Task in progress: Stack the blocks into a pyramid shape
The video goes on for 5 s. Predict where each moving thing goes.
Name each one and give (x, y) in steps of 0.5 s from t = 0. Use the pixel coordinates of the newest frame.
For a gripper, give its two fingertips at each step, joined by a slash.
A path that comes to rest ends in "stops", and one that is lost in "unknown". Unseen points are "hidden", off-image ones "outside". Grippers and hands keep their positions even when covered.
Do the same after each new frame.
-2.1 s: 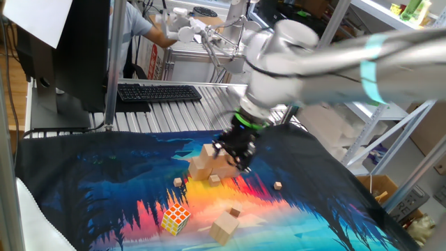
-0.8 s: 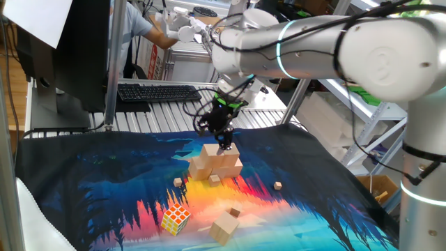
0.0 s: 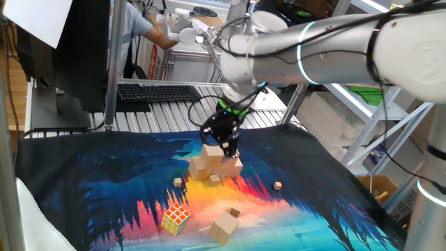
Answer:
gripper: (203, 143)/(222, 162) (205, 152)/(225, 172) (210, 163)/(230, 185) (213, 167)/(233, 190) (212, 167)/(232, 190) (212, 167)/(232, 190) (213, 171)/(229, 189) (213, 172)/(230, 189) (213, 172)/(230, 189) (212, 169)/(233, 190) (209, 175)/(231, 196)

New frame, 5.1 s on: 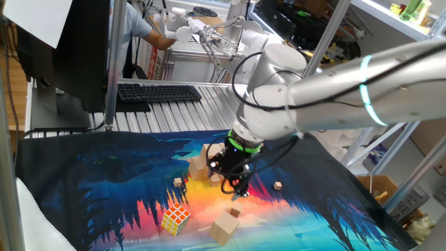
gripper: (210, 179)/(233, 200) (209, 187)/(233, 209) (212, 195)/(236, 215) (214, 199)/(238, 221) (216, 203)/(240, 225) (217, 208)/(240, 230) (215, 208)/(239, 231) (215, 209)/(238, 233) (213, 209)/(236, 232) stops

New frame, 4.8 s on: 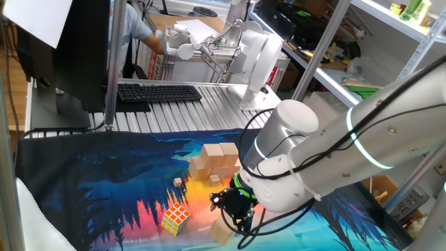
large wooden cube: (224, 228) (223, 227) (221, 226) (222, 218) (222, 207) (224, 195) (228, 184) (230, 174) (233, 167) stops
gripper: (213, 210)/(235, 233) (215, 214)/(232, 232) (217, 216)/(230, 229) (217, 211)/(230, 224) (218, 198)/(230, 212) (220, 186)/(232, 199) (223, 175)/(235, 188) (227, 163)/(237, 176) (229, 157)/(239, 170) stops

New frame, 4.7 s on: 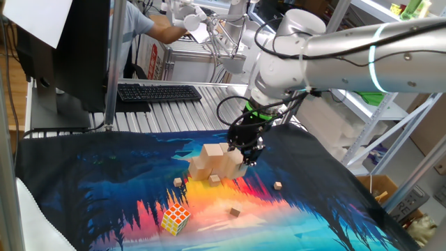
large wooden cube: (233, 165) (234, 166) (234, 166) (236, 171) (235, 167) (233, 159) (229, 150) (226, 144) (226, 142) stops
gripper: (230, 156)/(240, 169) (230, 157)/(240, 169) (229, 156)/(240, 169) (231, 162)/(242, 175) (232, 157)/(241, 171) (230, 148)/(238, 161) (225, 139)/(233, 152) (225, 137)/(232, 149) (225, 133)/(231, 145) stops

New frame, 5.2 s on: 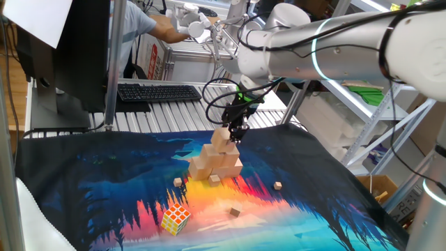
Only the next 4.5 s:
gripper: (222, 131)/(228, 143) (222, 130)/(227, 142) (222, 130)/(227, 142) (223, 131)/(228, 143) (223, 133)/(228, 145) (223, 134)/(228, 145) (223, 134)/(229, 146) (223, 134)/(229, 146) (224, 131)/(232, 145) (225, 125)/(237, 144)

